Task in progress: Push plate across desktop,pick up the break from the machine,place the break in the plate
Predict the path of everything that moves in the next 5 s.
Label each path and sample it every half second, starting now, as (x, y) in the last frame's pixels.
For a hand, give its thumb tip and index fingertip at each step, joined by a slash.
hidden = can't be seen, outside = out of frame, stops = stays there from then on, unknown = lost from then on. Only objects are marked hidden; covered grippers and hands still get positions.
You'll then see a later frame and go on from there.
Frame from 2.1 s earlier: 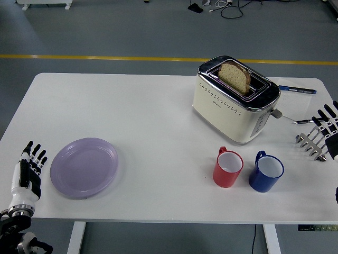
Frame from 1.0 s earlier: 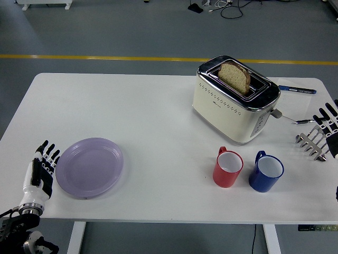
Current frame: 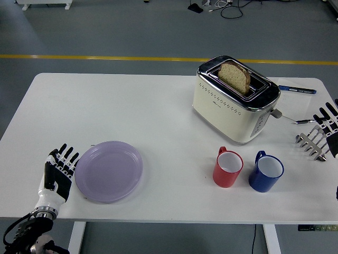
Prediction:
purple plate: (109, 171) (121, 175) (134, 178) (141, 180) (149, 185) (151, 186) stops
left robot hand: (57, 150)/(66, 144) (69, 150)/(78, 144) (80, 148)/(91, 142) (89, 147)/(101, 141) (98, 148)/(111, 143) (104, 144)/(118, 139) (109, 143)/(124, 138) (107, 140)/(122, 136) (81, 132)/(94, 126) (32, 127)/(45, 119) (4, 126)/(8, 118)
right robot hand: (337, 107)/(336, 99) (337, 107)/(335, 99) (337, 106)/(335, 99) (337, 106)/(334, 98) (337, 107)/(333, 100) (337, 107)/(333, 100) (337, 107)/(334, 100) (337, 106)/(333, 99) (331, 96)/(327, 88) (298, 51)/(299, 42) (254, 59)/(259, 40)

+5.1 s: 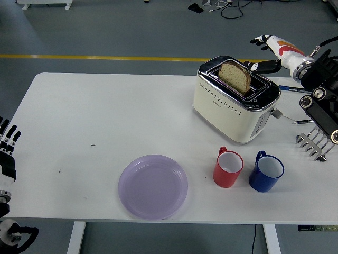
slice of bread: (233, 86) (233, 86) (233, 86) (233, 86) (236, 80) (246, 48) (229, 45) (177, 149) (158, 182) (149, 184) (156, 182)
left robot hand: (0, 126)/(1, 117) (0, 127)/(3, 118) (0, 125)/(11, 117) (2, 123)/(17, 115) (7, 123)/(22, 115) (5, 124)/(20, 115) (2, 125)/(17, 117) (3, 126)/(18, 118) (6, 128)/(21, 120) stops
right robot hand: (245, 63)/(250, 42) (226, 67)/(231, 45) (224, 72)/(231, 53) (227, 78)/(234, 60) (233, 67)/(238, 55) (245, 32)/(250, 22) (225, 27)/(230, 22) (172, 131)/(173, 119) (154, 164)/(155, 151) (149, 165)/(151, 153) (155, 164)/(156, 151)

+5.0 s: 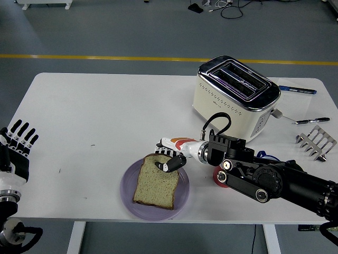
left robot hand: (6, 128)/(21, 120) (6, 128)/(21, 120) (4, 127)/(19, 119) (2, 126)/(16, 118) (0, 126)/(14, 118) (0, 125)/(14, 117) (0, 120)/(13, 111) (0, 115)/(15, 105) (0, 111)/(17, 101) (0, 112)/(20, 103) (1, 113)/(21, 105)
right robot hand: (155, 164)/(156, 151) (155, 155)/(151, 136) (151, 110)/(147, 83) (231, 58)/(224, 37) (337, 35)/(328, 26) (337, 81)/(329, 74) (337, 92)/(335, 84) (337, 95)/(336, 87) (337, 97)/(336, 89) (337, 105)/(336, 97) (337, 112)/(337, 104)

